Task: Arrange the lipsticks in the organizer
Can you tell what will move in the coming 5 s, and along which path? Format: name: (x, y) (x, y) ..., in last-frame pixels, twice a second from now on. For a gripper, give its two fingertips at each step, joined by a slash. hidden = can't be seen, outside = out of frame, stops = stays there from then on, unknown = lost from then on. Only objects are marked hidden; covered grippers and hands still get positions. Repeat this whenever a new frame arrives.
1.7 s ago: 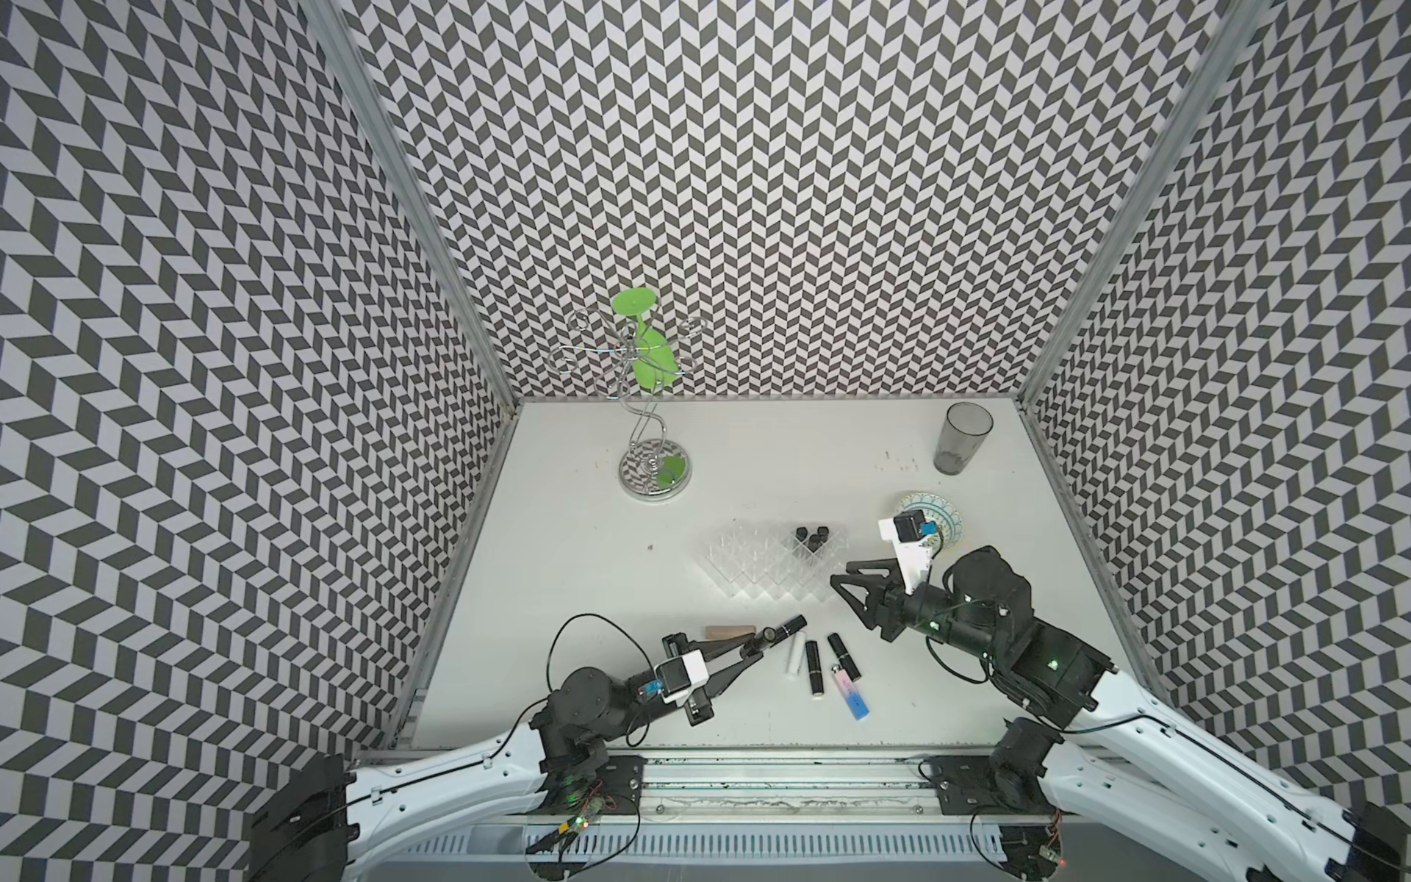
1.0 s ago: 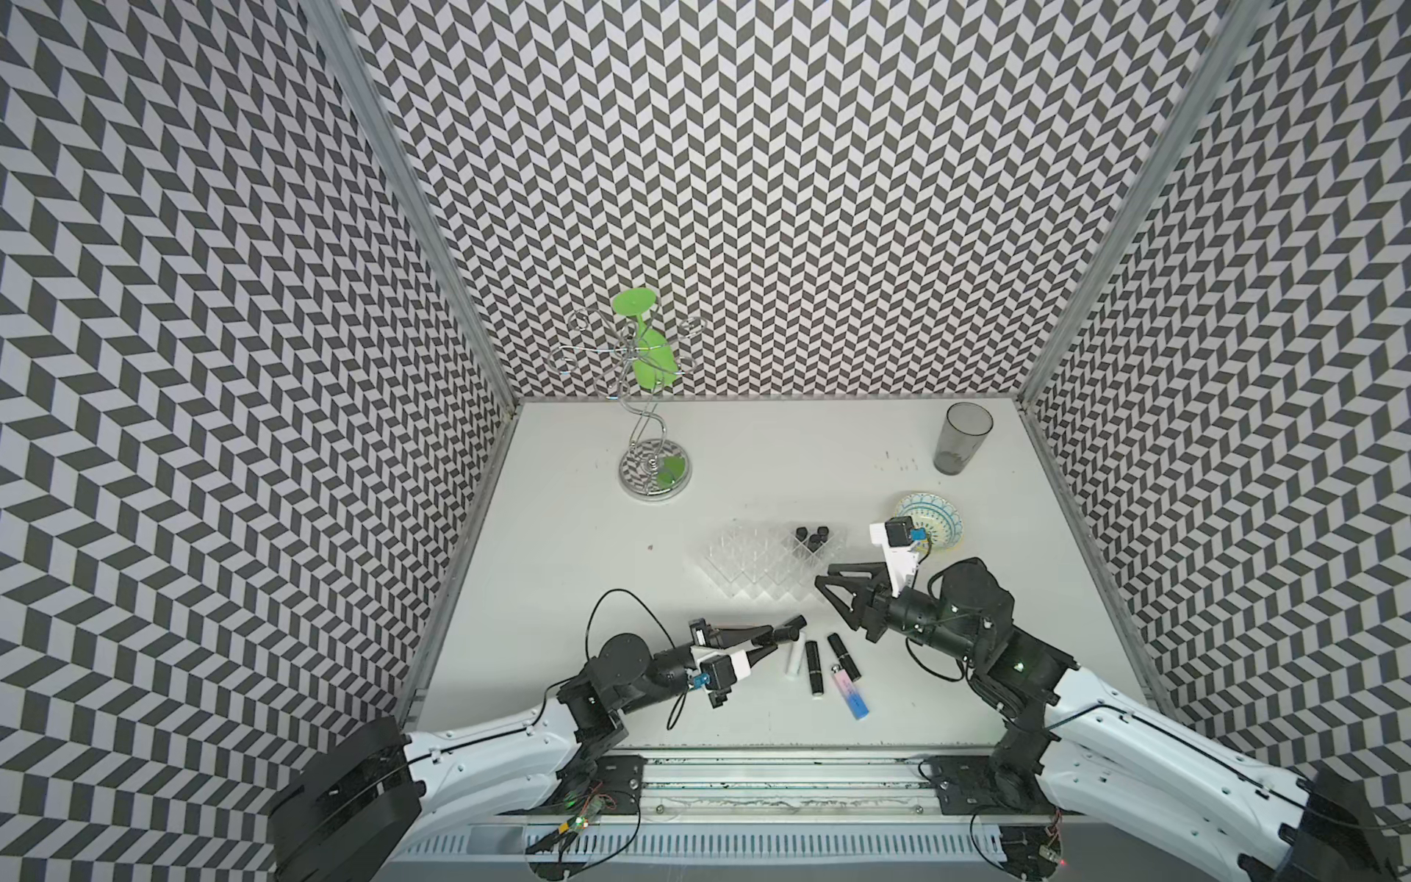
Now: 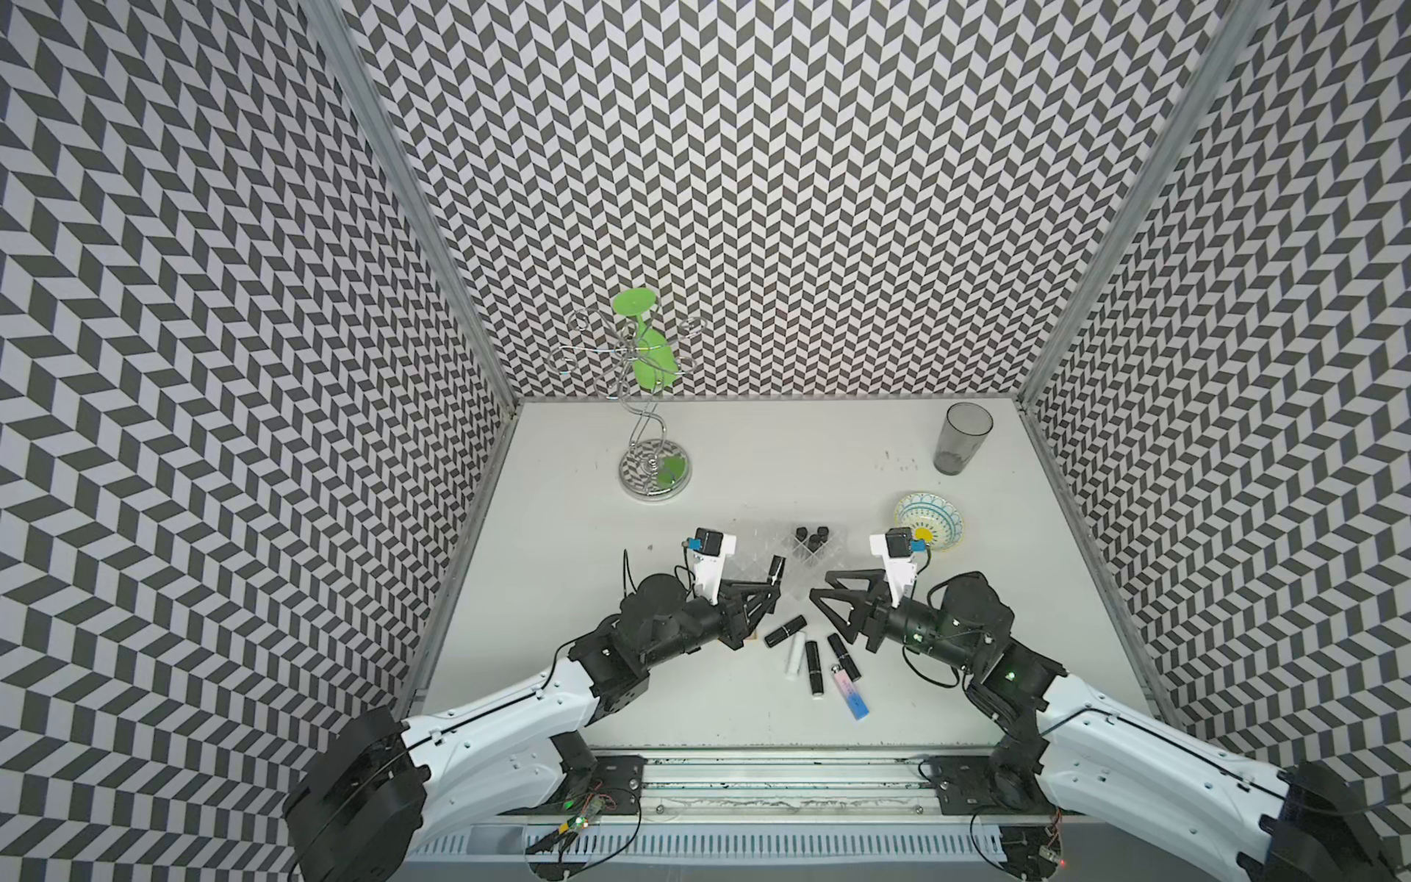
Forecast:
slim black lipstick: (774, 578) (773, 582) (772, 587) (773, 584) (776, 571) (776, 560) (763, 553) stops
robot's left gripper: (772, 588)/(779, 591) (771, 592)/(778, 596) (770, 595)/(777, 598) (774, 598)/(780, 602) (735, 596)/(767, 611) (729, 579)/(739, 586) (742, 573)/(747, 578) stops
robot's right gripper: (810, 594)/(825, 578) (769, 581)/(782, 568) (764, 588)/(778, 578) (766, 580)/(771, 576) (773, 556)/(778, 553) (785, 536)/(787, 533) (764, 534)/(764, 531) stops

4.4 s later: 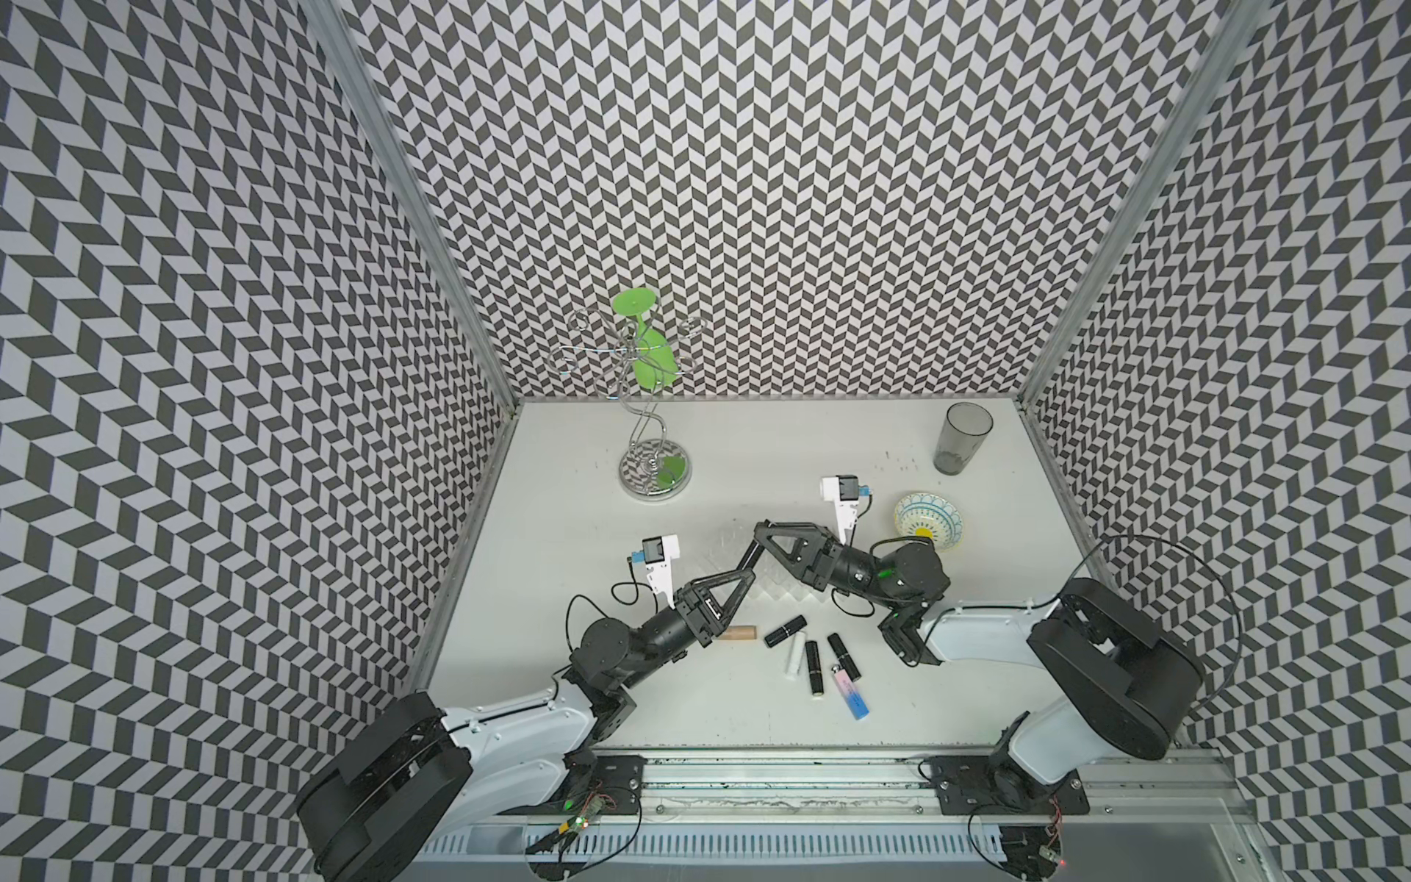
slim black lipstick: (754, 551) (754, 552) (755, 553) (756, 537) (753, 486) (767, 508) (778, 533) (784, 533) (786, 536) (789, 539) hidden
robot's left gripper: (750, 570)/(753, 573) (748, 568)/(752, 571) (750, 568)/(753, 570) (746, 561)/(750, 563) (736, 486)/(746, 486) (763, 507)/(773, 508) (777, 537)/(787, 539) (773, 535)/(783, 537) (777, 539)/(788, 542) (781, 535)/(791, 538) (781, 535)/(804, 540)
robot's right gripper: (757, 532)/(756, 529) (758, 536)/(757, 533) (758, 535)/(758, 533) (778, 536)/(774, 528) (814, 497)/(825, 491) (857, 525)/(879, 521) (860, 540)/(884, 537) (865, 545)/(889, 540) stops

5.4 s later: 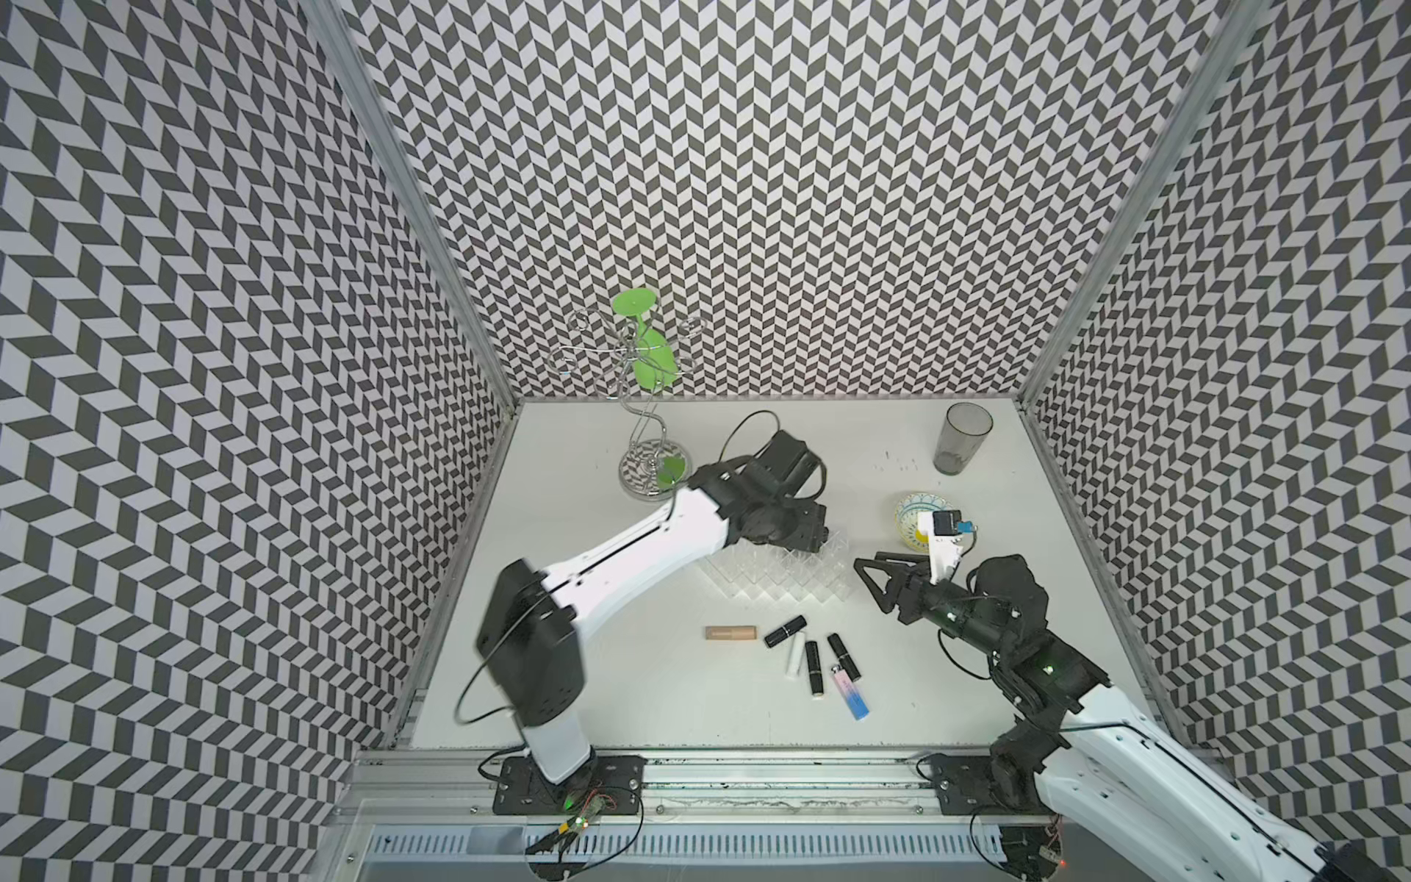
pink and blue lipstick: (851, 695) (851, 695) (851, 695) (845, 686) (835, 671) (814, 654) (777, 636) (761, 628) (770, 622) (785, 617) (784, 621)
robot's left gripper: (782, 525)/(820, 531) (760, 575)/(796, 586) (748, 576)/(782, 592) (752, 581)/(785, 597) (750, 588)/(782, 604) (761, 613)/(775, 649) (772, 628)/(777, 667) (773, 641)/(774, 659) (772, 644)/(774, 656) (785, 637)/(791, 646) (785, 638)/(791, 647)
robot's right gripper: (854, 563)/(874, 558) (841, 636)/(864, 632) (840, 676)/(859, 670) (842, 698)/(863, 692) (841, 694)/(852, 690) (817, 635)/(823, 630) (773, 639)/(775, 632) (756, 632)/(757, 624) (754, 635)/(759, 616) (766, 563)/(788, 547) (769, 601)/(792, 587)

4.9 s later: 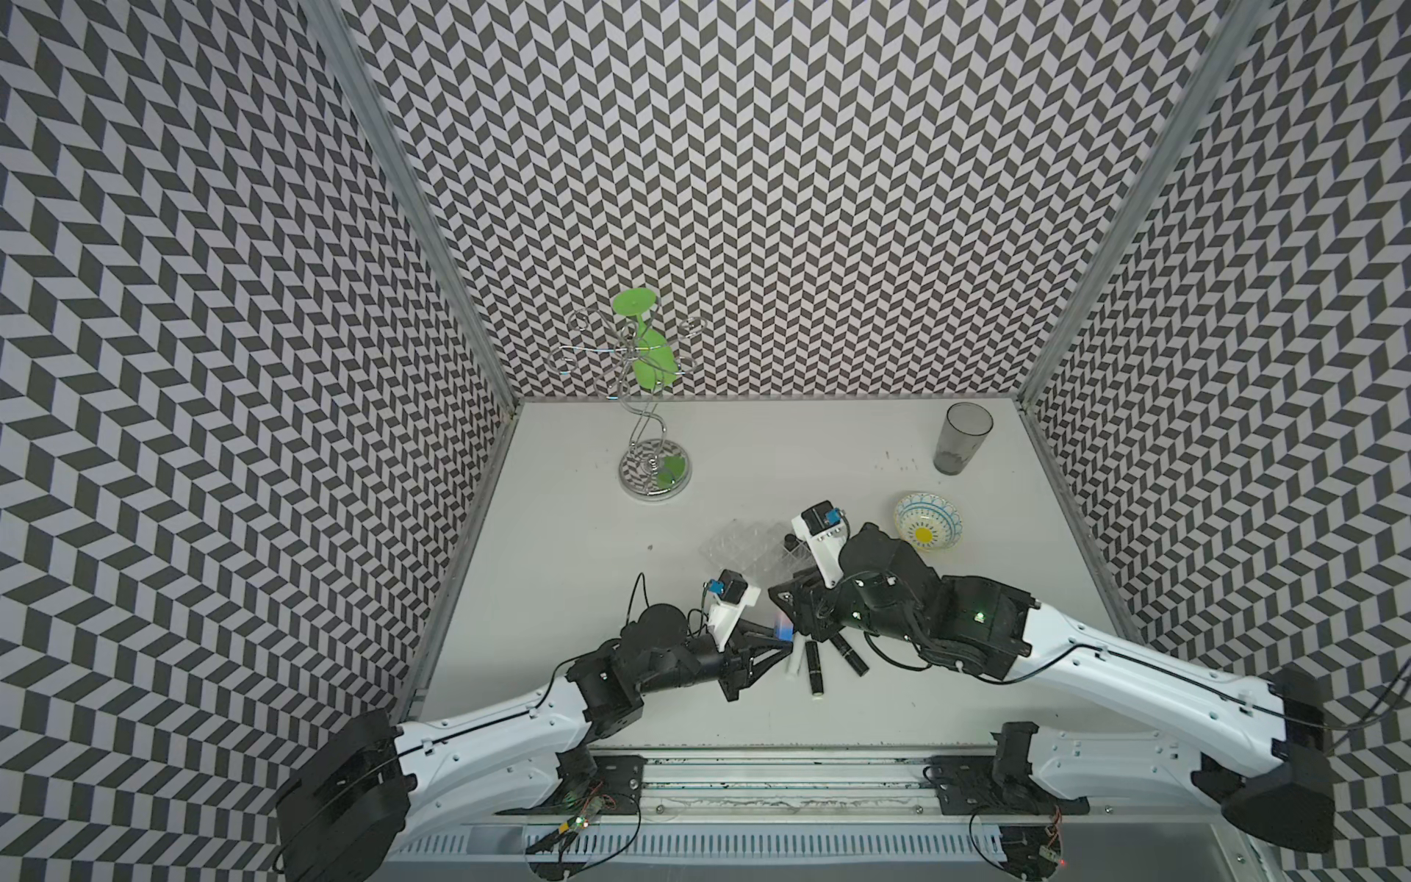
pink and blue lipstick: (785, 622) (783, 620) hidden hidden hidden hidden hidden hidden hidden (798, 545) (798, 545)
robot's left gripper: (786, 639)/(792, 648) (784, 638)/(790, 646) (761, 611)/(796, 647) (748, 600)/(787, 630) (745, 598)/(784, 626) (742, 598)/(781, 624) (741, 599)/(780, 625) (744, 600)/(782, 626) (744, 608)/(779, 629) (735, 600)/(769, 615) (715, 615)/(748, 626)
robot's right gripper: (770, 592)/(795, 578) (773, 602)/(784, 595) (782, 591)/(794, 586) (813, 538)/(825, 535) (802, 518)/(814, 516) (796, 524)/(807, 522) (792, 531)/(803, 529) (788, 547)/(813, 539) (810, 616)/(825, 611) (820, 593)/(836, 590) (817, 583)/(832, 581)

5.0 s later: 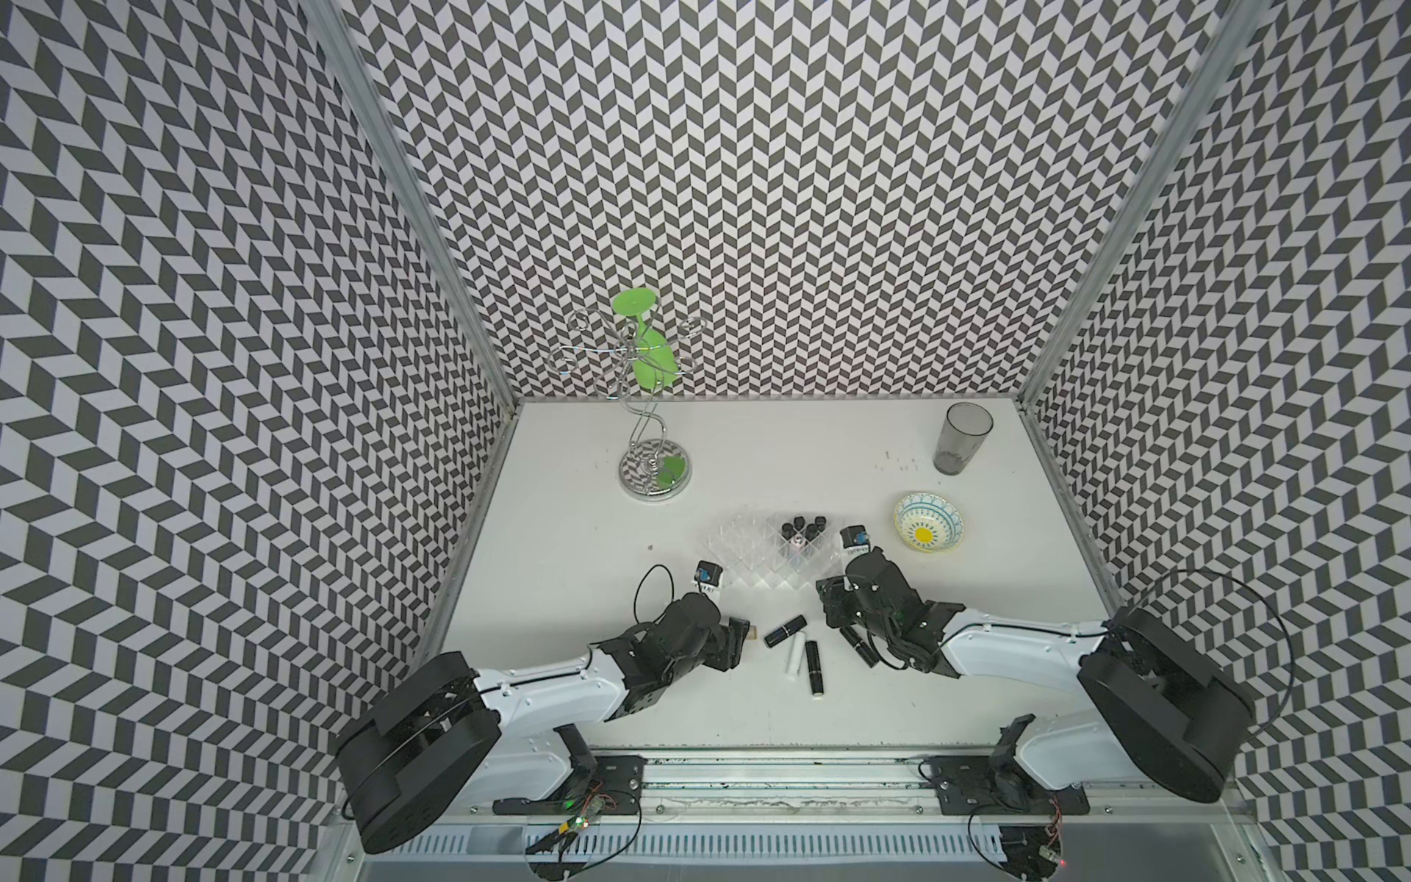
tan lipstick: (730, 633) (736, 639) (739, 639) (753, 639) (779, 613) (787, 615) (790, 620) (791, 622) (791, 621) (788, 612) (780, 593)
robot's left gripper: (715, 615)/(747, 625) (711, 640)/(746, 650) (727, 649)/(751, 656) (739, 653)/(749, 657) (772, 625)/(779, 630) (784, 630)/(790, 636) (782, 631)/(788, 637) (783, 636)/(789, 642) (782, 635)/(788, 641) (759, 621)/(789, 646) (749, 608)/(760, 623)
robot's right gripper: (817, 584)/(831, 581) (816, 593)/(829, 589) (821, 595)/(835, 591) (819, 601)/(832, 596) (817, 614)/(827, 605) (800, 619)/(812, 611) (805, 616)/(814, 606) (792, 603)/(802, 596) (790, 607)/(797, 602) (792, 597)/(797, 594) (793, 568)/(797, 564)

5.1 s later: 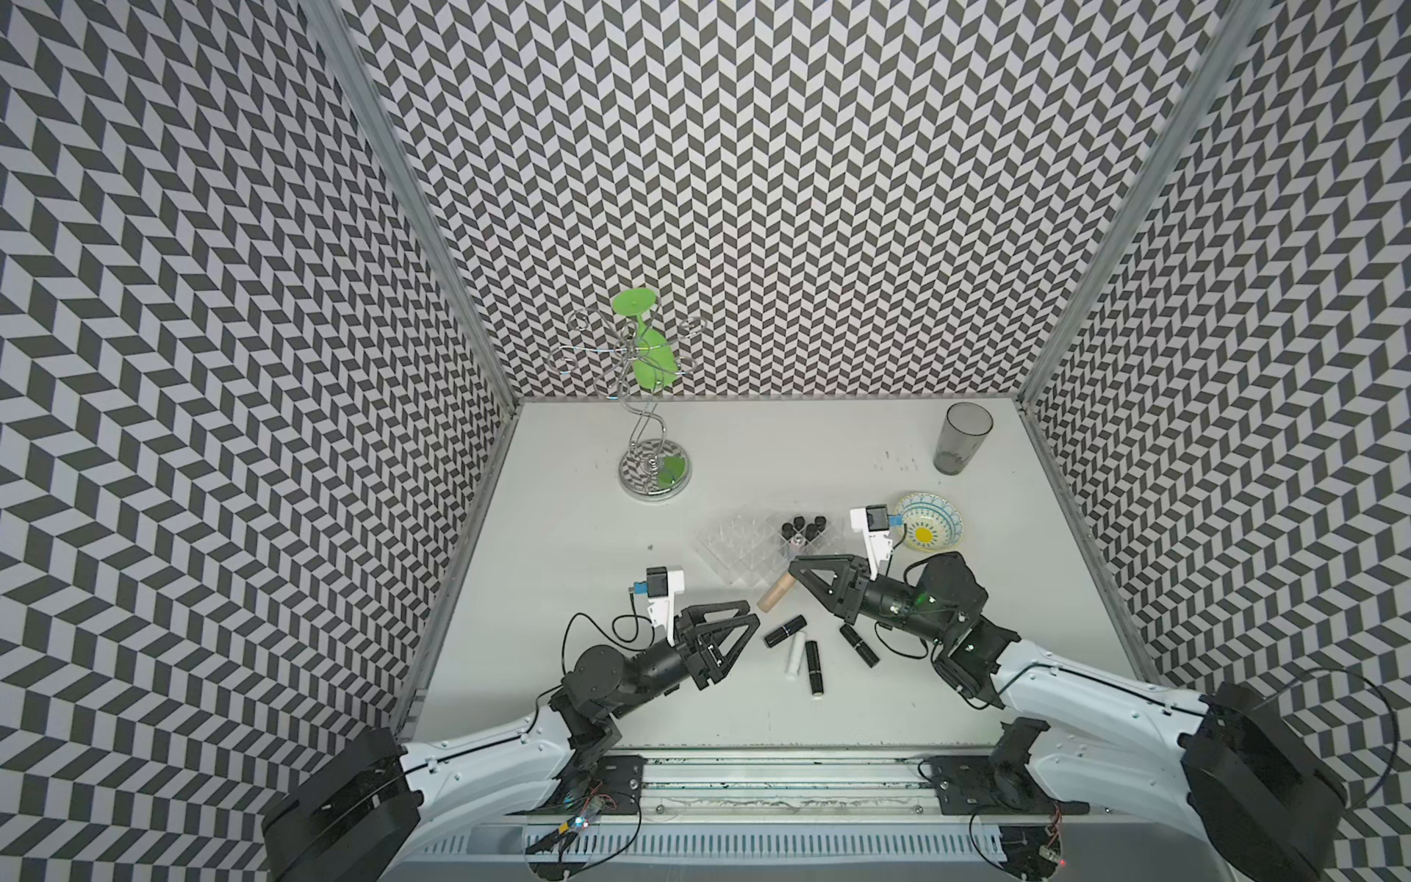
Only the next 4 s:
tan lipstick: (778, 589) (767, 587) (767, 587) (765, 590) (763, 591) (764, 590) (774, 568) (774, 534) hidden
robot's left gripper: (748, 605)/(758, 620) (749, 605)/(758, 615) (749, 605)/(759, 615) (750, 604)/(756, 611) (752, 606)/(758, 613) (754, 609)/(757, 613) (759, 577)/(766, 580) (763, 538)/(775, 540) (762, 534)/(773, 537)
robot's right gripper: (791, 566)/(794, 563) (781, 563)/(784, 560) (781, 564)/(782, 560) (776, 568)/(778, 565) (774, 569)/(776, 566) (774, 568)/(775, 565) (794, 554)/(808, 548) (860, 553)/(884, 550) (875, 566)/(901, 563)

